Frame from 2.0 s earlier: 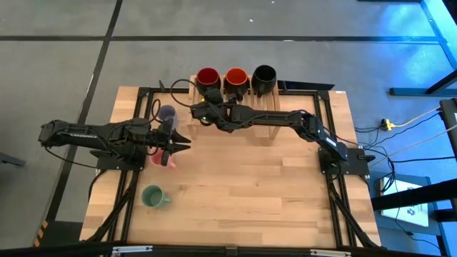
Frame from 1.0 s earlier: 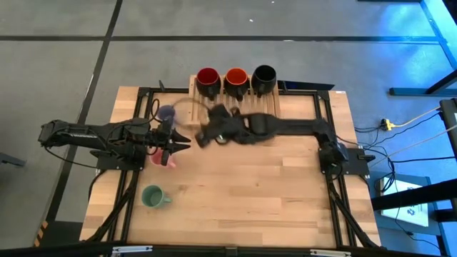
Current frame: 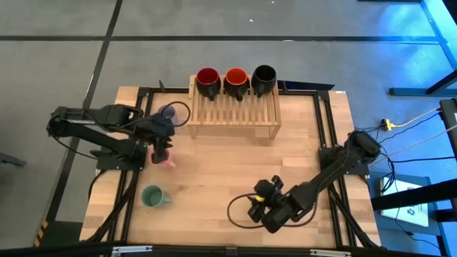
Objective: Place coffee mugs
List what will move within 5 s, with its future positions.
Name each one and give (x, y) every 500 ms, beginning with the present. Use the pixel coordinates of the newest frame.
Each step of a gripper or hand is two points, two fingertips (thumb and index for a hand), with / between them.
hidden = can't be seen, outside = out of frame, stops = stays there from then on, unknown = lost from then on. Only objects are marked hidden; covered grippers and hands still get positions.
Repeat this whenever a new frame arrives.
pink mug: (162, 157) (162, 157) (162, 157) (163, 158) (170, 161) (184, 161) (198, 159) (205, 159) (206, 160) (222, 149) (248, 130)
robot's left gripper: (171, 141)/(172, 146) (158, 136)/(160, 144) (161, 142)/(161, 150) (164, 145)/(164, 149) (166, 151)/(166, 152) (184, 152)/(184, 153) (197, 149)/(197, 150) (200, 150)/(200, 151) (201, 151)/(201, 151) (198, 141)/(199, 147) (185, 122)/(187, 128)
robot's right gripper: (247, 196)/(253, 189) (244, 192)/(249, 185) (244, 186)/(250, 179) (244, 184)/(250, 177) (244, 186)/(249, 179) (229, 179)/(233, 169) (217, 164)/(219, 153) (213, 167)/(215, 157) (215, 162)/(215, 161) (223, 158)/(223, 157) (256, 143)/(257, 142)

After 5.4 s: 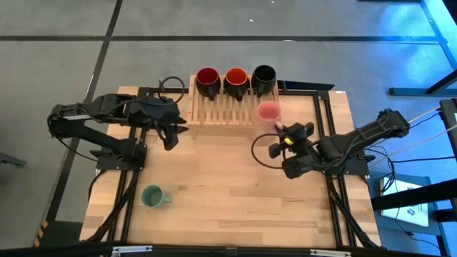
pink mug: (268, 116) (268, 109) stops
robot's left gripper: (186, 123)/(188, 129) (189, 119)/(191, 125) (189, 118)/(192, 124) (189, 118)/(192, 124) (189, 118)/(192, 124) (190, 118)/(192, 124) (188, 145)/(188, 151) (163, 170)/(163, 177) (156, 166)/(157, 175) (146, 170)/(148, 179) (151, 180)/(152, 188)
robot's right gripper: (275, 126)/(276, 125) (273, 118)/(274, 117) (267, 117)/(268, 117) (267, 116)/(268, 116) (264, 117)/(271, 116) (263, 116)/(273, 112) (249, 156)/(254, 146) (244, 175)/(249, 165) (244, 180)/(248, 170) (244, 180)/(248, 170) (245, 176)/(250, 166)

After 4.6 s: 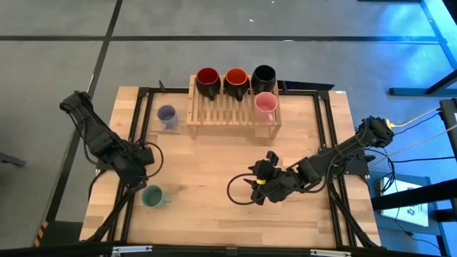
green mug: (155, 196) (155, 196) (158, 195) (176, 187) (194, 179) (205, 174) (207, 171) (214, 157) (236, 123) (238, 110) (236, 109)
robot's left gripper: (146, 172)/(148, 180) (152, 181)/(153, 189) (158, 186)/(157, 189) (185, 179)/(185, 180) (203, 165)/(203, 166) (205, 162)/(205, 163) (206, 162)/(205, 163) (189, 151)/(189, 159) (172, 138)/(172, 145) (172, 137)/(171, 146) (172, 141)/(170, 149)
robot's right gripper: (244, 180)/(248, 170) (245, 176)/(250, 166) (245, 176)/(250, 166) (238, 181)/(242, 171) (219, 177)/(221, 165) (213, 180)/(214, 171) (214, 172)/(214, 170) (222, 160)/(222, 159) (245, 127)/(246, 126) (241, 119)/(242, 119) (240, 115)/(241, 115)

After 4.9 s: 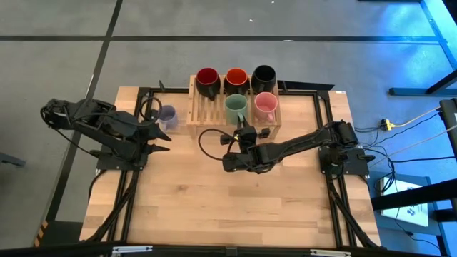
robot's left gripper: (171, 141)/(170, 149) (171, 141)/(170, 150) (171, 141)/(170, 150) (172, 137)/(171, 145) (176, 123)/(178, 130) (172, 116)/(176, 120) (170, 117)/(174, 122) (170, 124)/(170, 124) (173, 139)/(173, 139) (192, 169)/(192, 169) (198, 175)/(199, 176)
robot's right gripper: (240, 116)/(241, 116) (234, 119)/(238, 118) (232, 119)/(240, 117) (231, 127)/(241, 122) (241, 154)/(246, 143) (258, 154)/(262, 143) (259, 155)/(262, 143) (259, 155)/(262, 143) (253, 158)/(257, 146) (249, 167)/(252, 155) (250, 167)/(253, 156)

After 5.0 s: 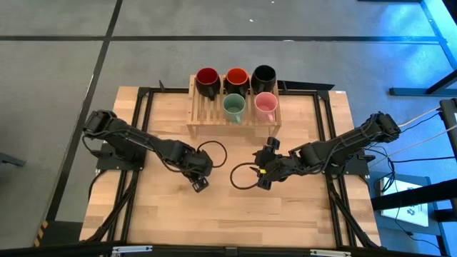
lavender mug: hidden hidden (194, 170) (194, 170) (194, 170) (194, 169) (194, 168) (195, 159) (198, 135) (201, 112) (207, 107)
robot's left gripper: (198, 175)/(199, 176) (198, 175)/(200, 178) (177, 158)/(177, 162) (178, 160)/(178, 163) (180, 156)/(180, 160) (181, 156)/(181, 160) (182, 156)/(182, 160) (179, 156)/(180, 160) (173, 150)/(173, 154) stops
robot's right gripper: (250, 167)/(253, 156) (248, 170)/(252, 158) (221, 185)/(226, 174) (198, 187)/(207, 179) (193, 184)/(203, 177) (193, 182)/(202, 176) (197, 178)/(199, 177) (199, 175)/(200, 175) (201, 148)/(202, 147) (203, 122)/(204, 121) (209, 118)/(210, 118)

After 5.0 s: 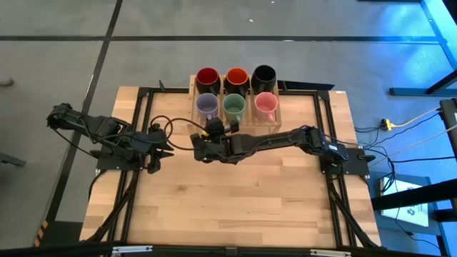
passer-by's hand: outside outside (15, 49)/(20, 51) (28, 122)/(34, 124) outside outside outside outside outside outside outside
robot's left gripper: (174, 151)/(174, 155) (174, 150)/(174, 154) (174, 150)/(174, 154) (179, 158)/(178, 161) (183, 160)/(183, 160) (183, 152)/(182, 152) (184, 149)/(183, 150) (181, 148)/(181, 149) (178, 146)/(178, 146) stops
robot's right gripper: (209, 118)/(210, 118) (206, 119)/(212, 117) (205, 124)/(214, 120) (207, 152)/(211, 144) (228, 156)/(228, 155) (271, 146)/(271, 145) (287, 147)/(287, 147) (289, 151)/(289, 150) stops

